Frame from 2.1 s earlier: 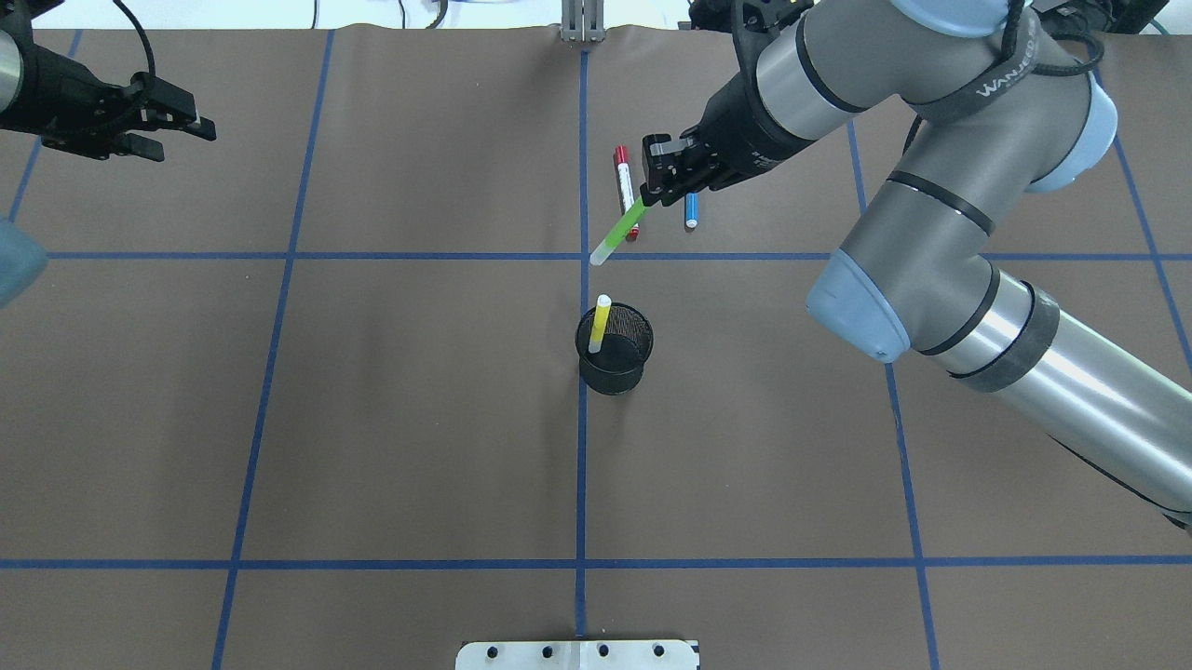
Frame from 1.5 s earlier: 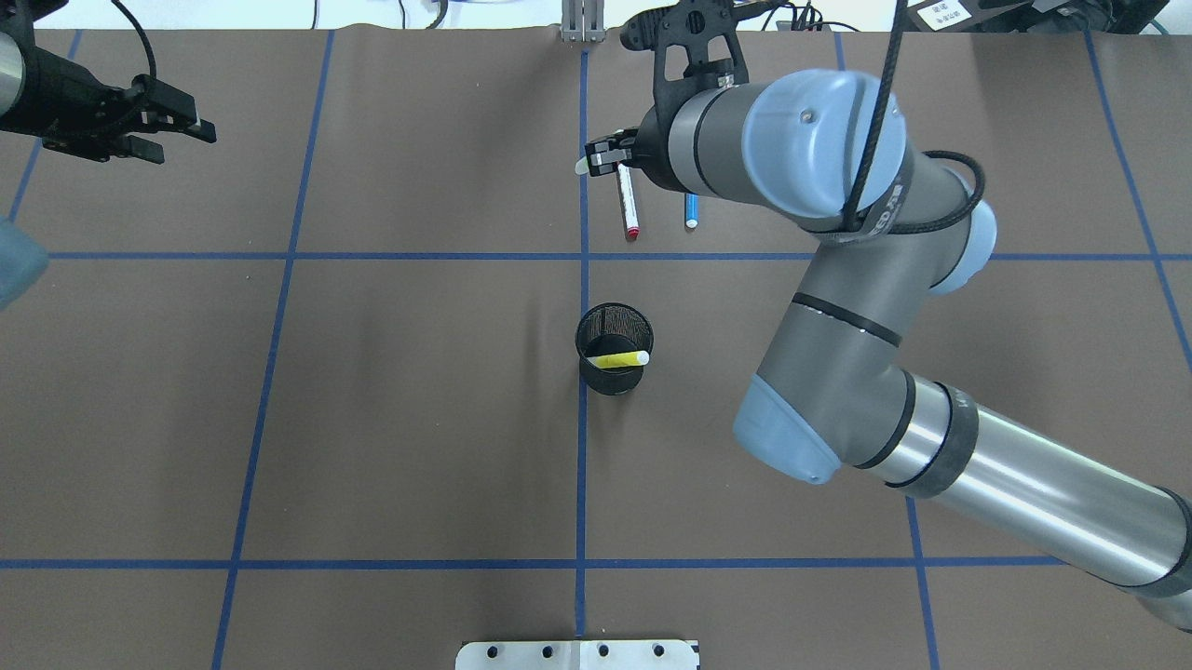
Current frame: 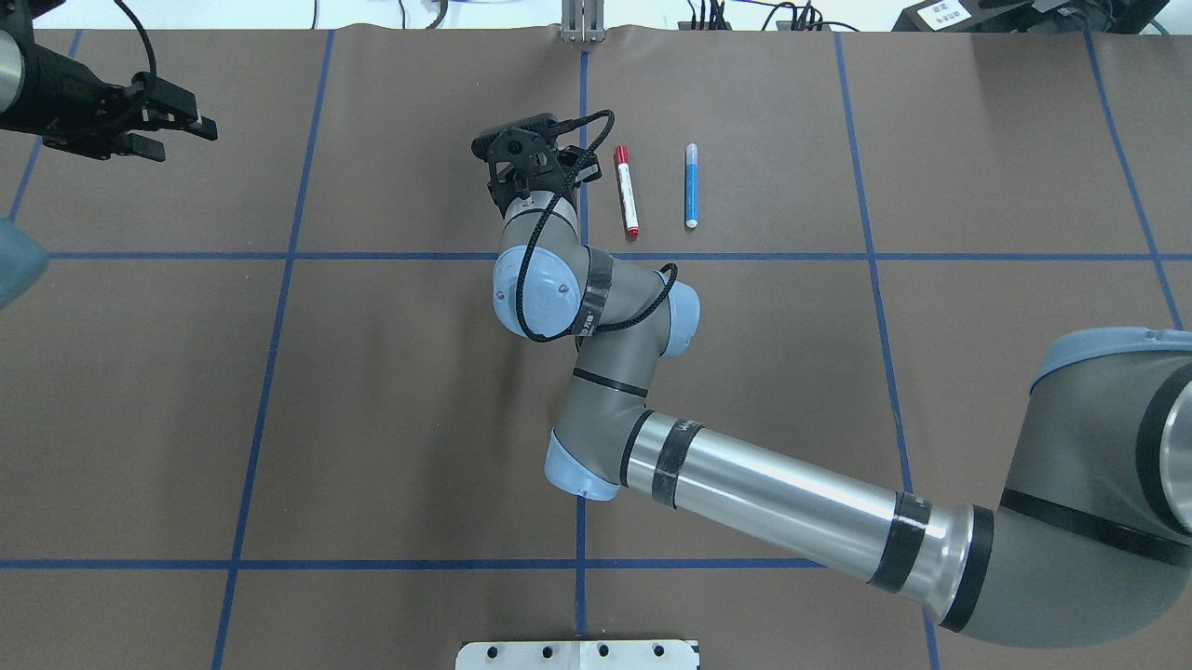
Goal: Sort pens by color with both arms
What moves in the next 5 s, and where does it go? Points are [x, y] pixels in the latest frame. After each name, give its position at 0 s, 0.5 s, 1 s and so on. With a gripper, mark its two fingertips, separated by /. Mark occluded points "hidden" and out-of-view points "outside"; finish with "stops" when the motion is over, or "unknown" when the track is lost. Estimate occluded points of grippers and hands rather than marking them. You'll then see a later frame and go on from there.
robot's left gripper: [166, 151]/[215, 132] [166, 151]/[215, 132] [168, 150]/[216, 130] [179, 135]/[230, 109] [259, 161]/[327, 131] [415, 243]/[491, 212] [560, 269]/[628, 232] [617, 306]/[674, 262] [620, 330]/[672, 285] [619, 357]/[667, 319] [616, 360]/[660, 327]
robot's right gripper: [547, 152]/[559, 149] [555, 158]/[567, 155] [542, 165]/[585, 153] [570, 148]/[637, 131] [735, 142]/[801, 131] [895, 150]/[958, 151] [985, 152]/[1045, 160] [1002, 156]/[1061, 167] stops

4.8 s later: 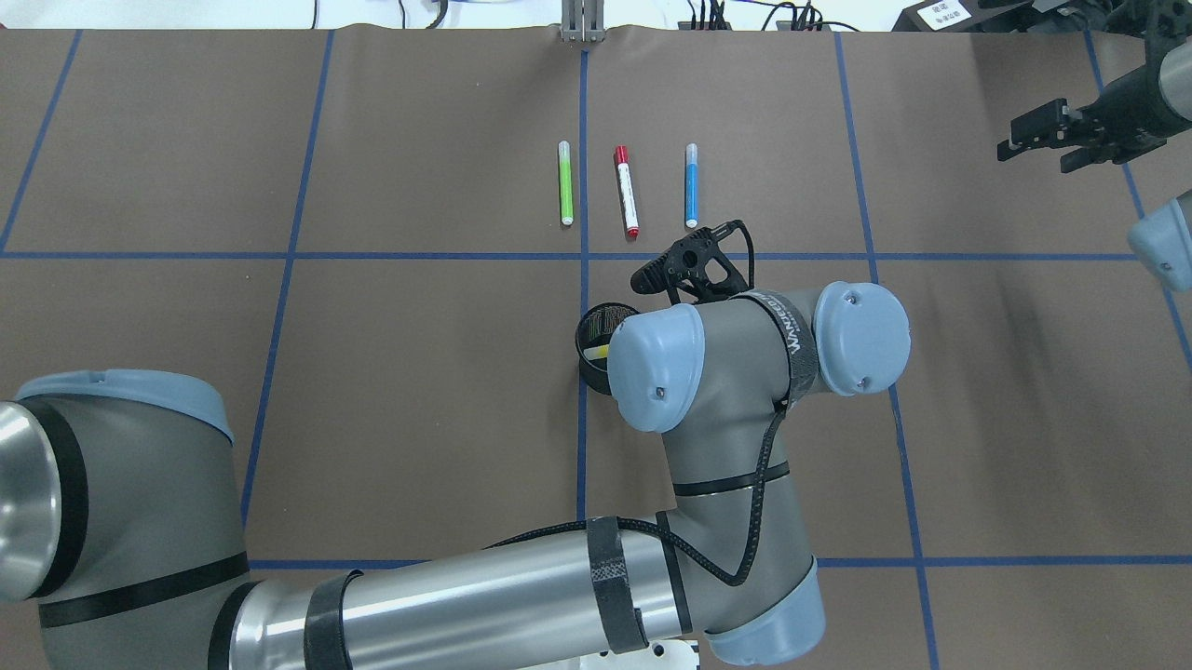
robot's left gripper: [617, 360]/[663, 325] [620, 357]/[657, 330] [637, 345]/[644, 339] [644, 336]/[645, 335] [618, 346]/[648, 324] [609, 357]/[650, 326] [615, 359]/[645, 337] [621, 363]/[648, 343] [630, 358]/[641, 350] [643, 347]/[655, 338] [626, 294]/[640, 287]
robot's right gripper: [1002, 155]/[1061, 166] [1002, 155]/[1061, 165] [1003, 155]/[1062, 166] [1002, 154]/[1062, 165] [1002, 154]/[1062, 164] [1002, 153]/[1061, 164] [1001, 152]/[1061, 163] [1000, 152]/[1059, 162] [997, 148]/[1057, 160] [992, 140]/[1052, 153] [988, 135]/[1048, 150]

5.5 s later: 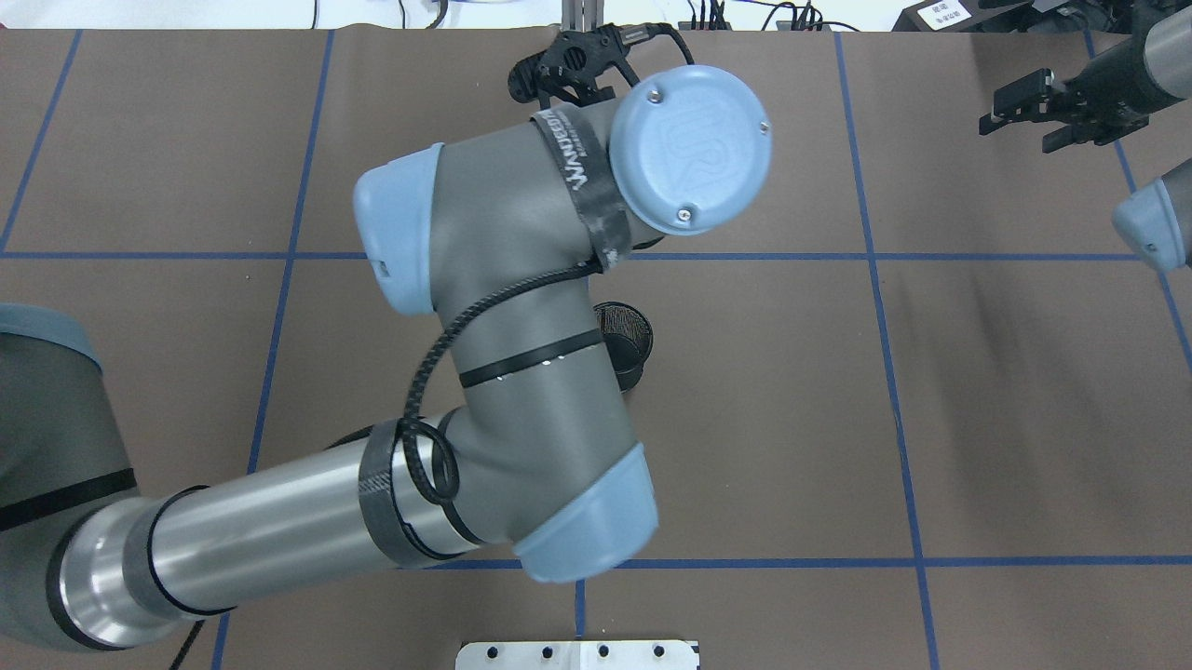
yellow marker: hidden hidden [492, 155] [495, 160] [509, 165] [512, 170] stops
robot's left gripper: [571, 196]/[586, 189] [530, 127]/[543, 121] [486, 136]/[498, 131] [484, 146]/[495, 141] [497, 151]/[509, 146] [497, 163]/[519, 154] [482, 166]/[542, 150] [409, 173]/[477, 168] [209, 181]/[287, 193] [26, 189]/[106, 205] outside
robot's right gripper: [983, 129]/[1043, 145] [953, 133]/[1010, 145] [913, 136]/[969, 145] [905, 136]/[960, 144] [906, 135]/[961, 143] [910, 129]/[966, 136] [912, 125]/[969, 134] [917, 125]/[975, 134] [952, 141]/[1012, 147] [1035, 143]/[1097, 142] [1135, 161]/outside

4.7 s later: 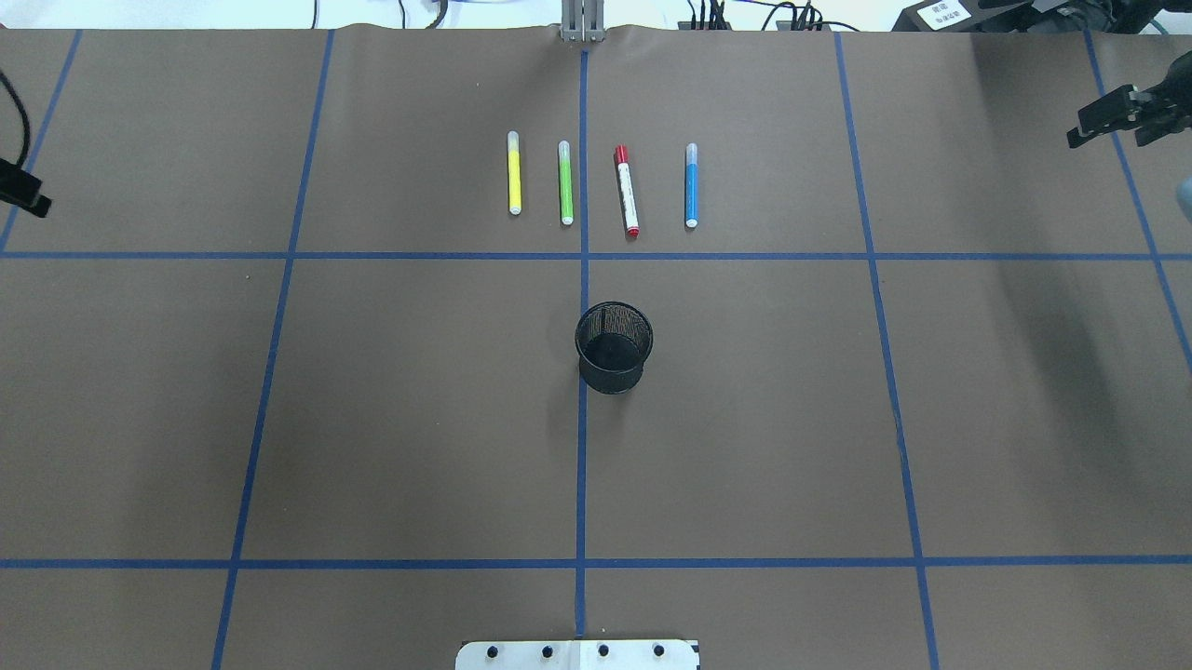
robot's left gripper: outside/[48, 211] outside outside outside outside outside outside stops
robot's right gripper: [1070, 143]/[1134, 141] [1156, 174]/outside [1172, 186]/outside [1176, 189]/outside [1180, 188]/outside [1178, 192]/outside [1186, 199]/outside outside outside stops

